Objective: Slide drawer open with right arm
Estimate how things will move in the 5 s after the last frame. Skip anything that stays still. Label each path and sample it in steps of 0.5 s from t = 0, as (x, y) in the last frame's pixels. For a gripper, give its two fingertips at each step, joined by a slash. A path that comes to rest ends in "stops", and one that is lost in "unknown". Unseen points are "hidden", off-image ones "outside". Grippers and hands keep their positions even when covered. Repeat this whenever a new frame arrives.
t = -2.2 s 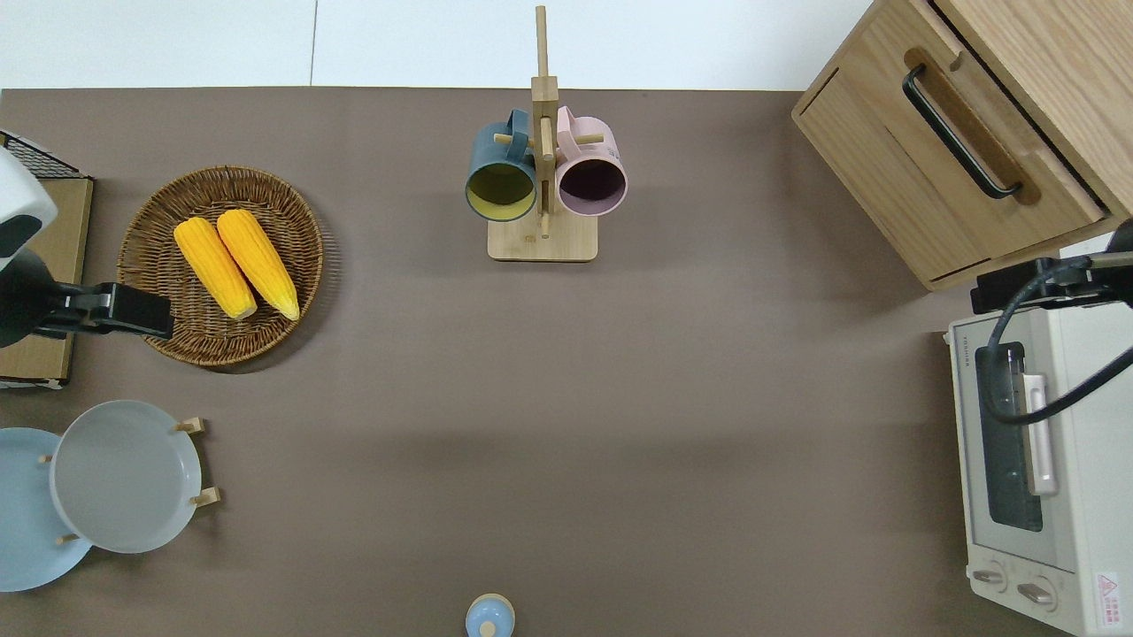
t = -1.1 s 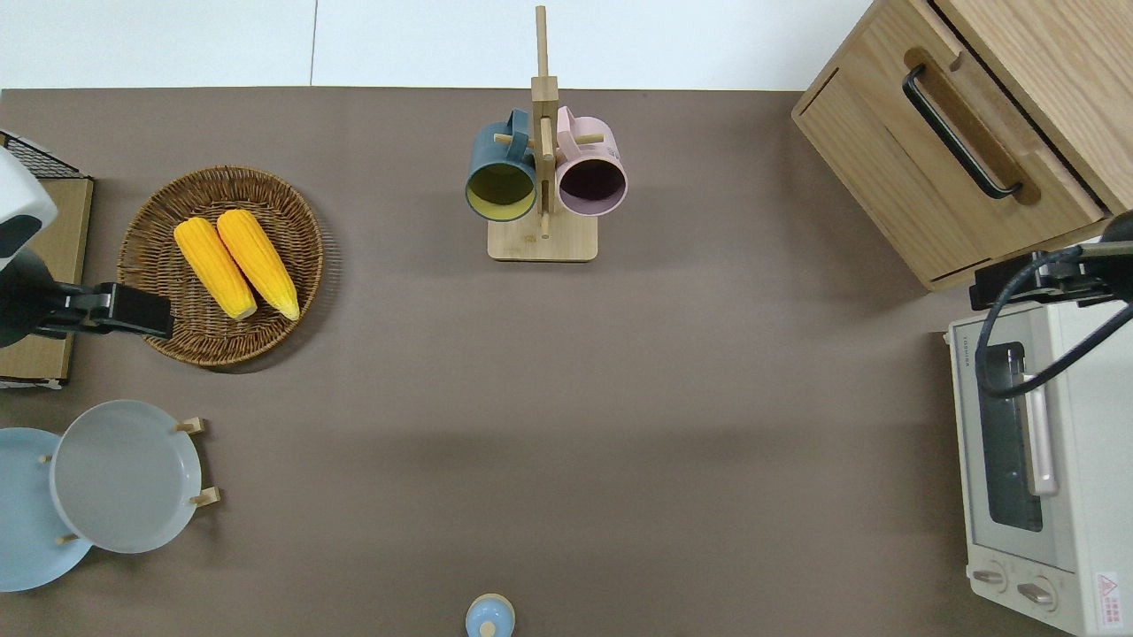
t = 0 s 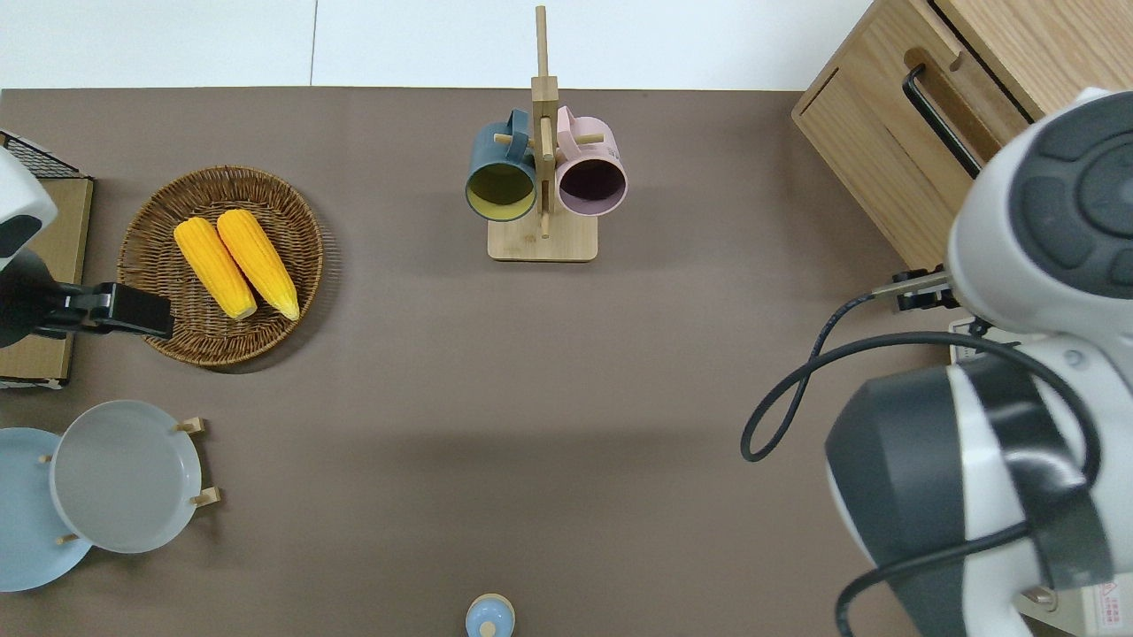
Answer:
robot's right gripper: (1057, 271)/(935, 294) (1010, 255)/(901, 286) (978, 244)/(888, 280) (960, 233)/(884, 271) (939, 198)/(873, 239) (939, 156)/(885, 198) (934, 132)/(886, 174) (948, 111)/(903, 154) (967, 101)/(922, 142) (960, 108)/(947, 121) (955, 111)/(946, 119)

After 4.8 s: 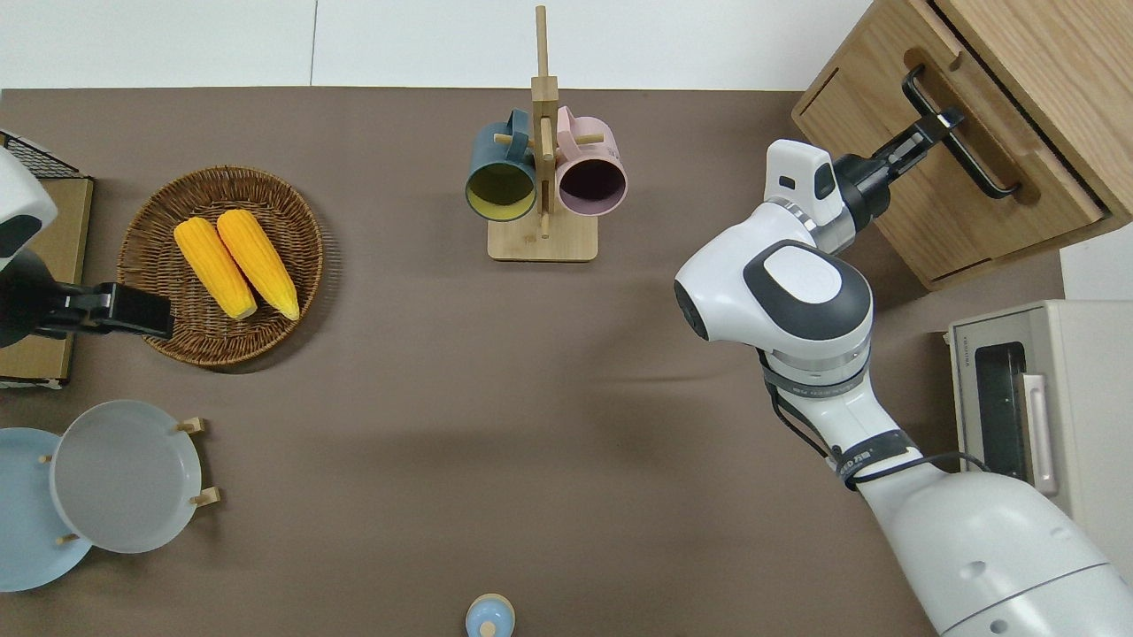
wooden drawer with black handle: (1052, 78) (1038, 87) (987, 119) (939, 150) (902, 174) (887, 185) stops
small green packet: hidden hidden (956, 173) (905, 205) (863, 235) (846, 247) stops
robot's right gripper: (958, 110)/(948, 118) (942, 120)/(933, 128) (882, 161)/(873, 168) (832, 196)/(825, 202) (783, 229)/(776, 234) (769, 239)/(763, 244) (758, 243)/(740, 260) (751, 244)/(725, 270) (730, 256)/(697, 282) (714, 284)/(656, 307) (803, 297)/(710, 310)

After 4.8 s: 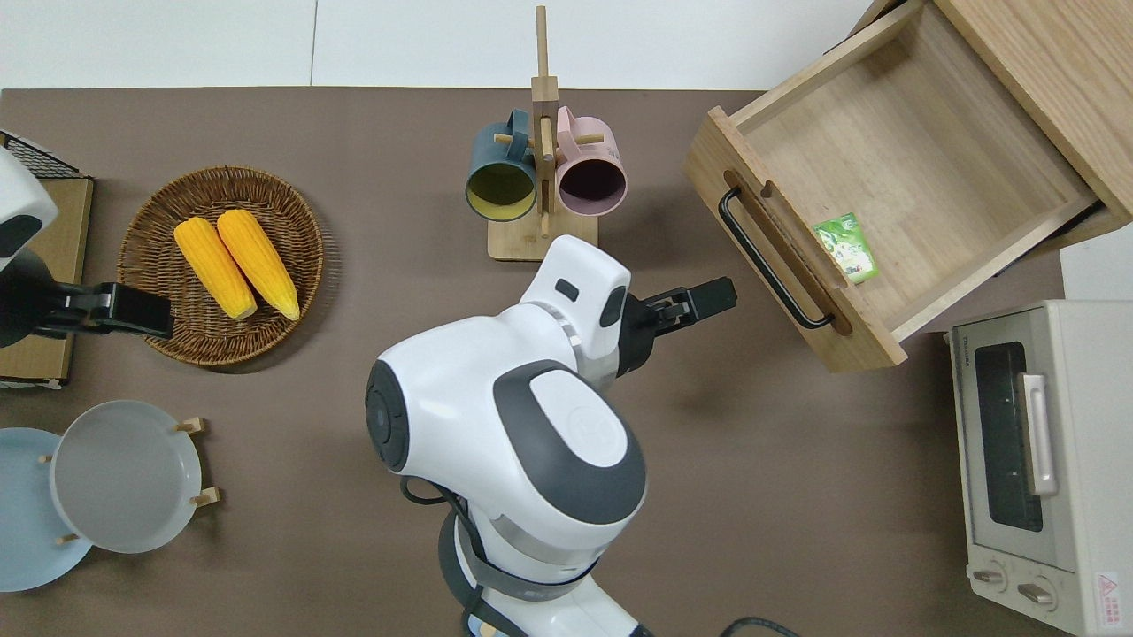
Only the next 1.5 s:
robot's right gripper: (757, 292)/(680, 310) (892, 301)/(784, 308) (1024, 291)/(917, 294) (1070, 271)/(974, 276)

